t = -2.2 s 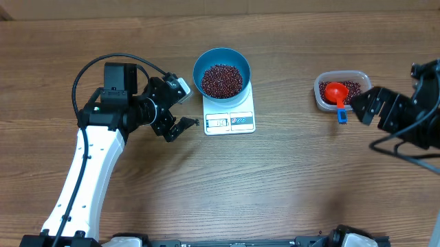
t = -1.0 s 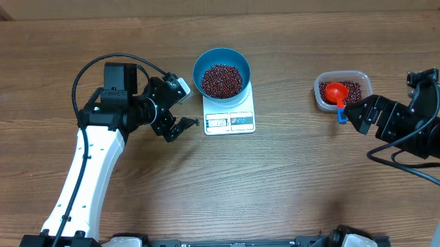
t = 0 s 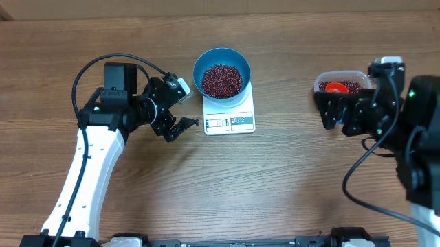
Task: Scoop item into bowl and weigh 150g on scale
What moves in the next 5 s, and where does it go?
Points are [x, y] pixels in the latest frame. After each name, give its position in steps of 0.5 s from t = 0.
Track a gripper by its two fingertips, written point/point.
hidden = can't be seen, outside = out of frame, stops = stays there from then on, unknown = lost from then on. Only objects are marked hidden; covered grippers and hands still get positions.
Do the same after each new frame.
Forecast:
robot's right gripper: [317, 96]/[356, 92] [306, 107]/[344, 98] [314, 111]/[354, 102] [314, 117]/[354, 107] [315, 125]/[355, 115] [318, 131]/[359, 122] [319, 134]/[361, 125] [324, 135]/[366, 126] [322, 134]/[365, 126] [321, 134]/[362, 126] [315, 135]/[354, 128]

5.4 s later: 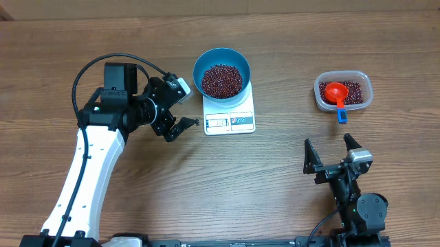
robot's left gripper: [175, 93]/[194, 122] [175, 93]/[194, 122] [175, 93]/[194, 122] [175, 93]/[194, 122] [175, 93]/[194, 122] [175, 93]/[194, 122] [174, 92]/[193, 121] [169, 87]/[191, 120] [148, 84]/[177, 119] [133, 95]/[167, 130] [107, 108]/[153, 133]

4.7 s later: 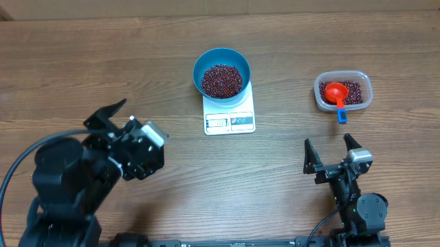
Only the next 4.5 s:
robot's left gripper: [126, 102]/[162, 136] [85, 116]/[137, 122] [88, 139]/[132, 133] [100, 144]/[140, 137] [109, 147]/[147, 143] stops

